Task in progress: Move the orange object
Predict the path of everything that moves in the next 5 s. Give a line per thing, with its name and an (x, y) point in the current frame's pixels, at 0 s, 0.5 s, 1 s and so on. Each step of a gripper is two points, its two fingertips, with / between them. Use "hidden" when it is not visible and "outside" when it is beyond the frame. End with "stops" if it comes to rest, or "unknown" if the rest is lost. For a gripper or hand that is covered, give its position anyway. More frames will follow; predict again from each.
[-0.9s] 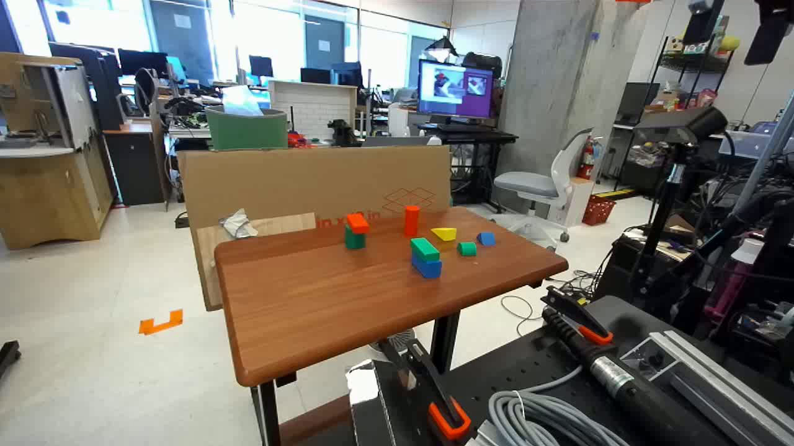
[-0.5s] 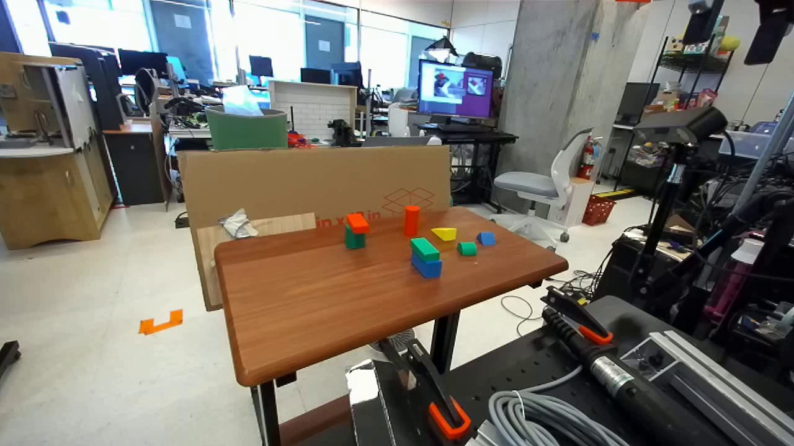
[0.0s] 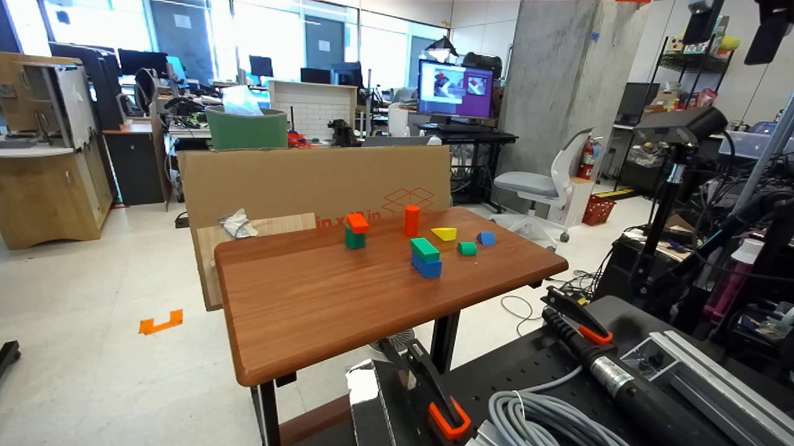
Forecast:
gripper: (761, 61)/(702, 44) (679, 74)/(624, 66) (530, 115)/(480, 119) (459, 148)/(410, 155) (411, 162)/(362, 169) (386, 171)/(338, 177) (382, 186)/(336, 195) (387, 204)/(343, 215) (386, 217)/(346, 228) (376, 224)/(359, 230) (373, 225)/(358, 231)

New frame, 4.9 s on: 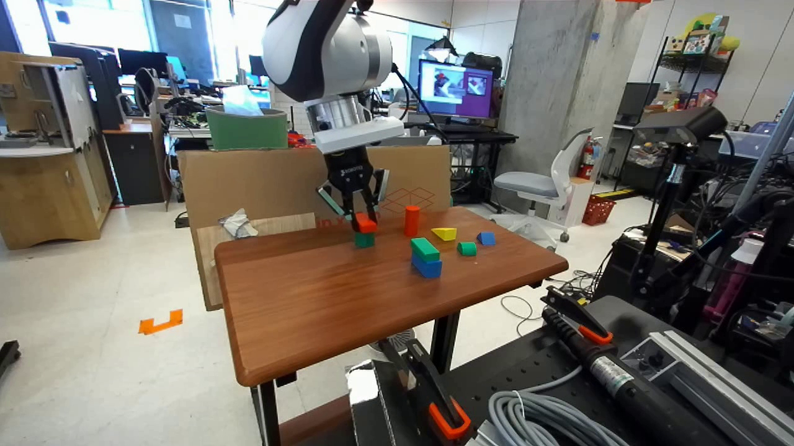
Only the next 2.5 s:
orange rectangular block: (365, 223) (359, 238) (360, 282) (360, 287) stops
gripper: (374, 225)/(359, 230) (367, 238)/(353, 247) (369, 279)/(355, 292) (370, 284)/(351, 301) (389, 253)/(350, 286) (440, 180)/(400, 204)

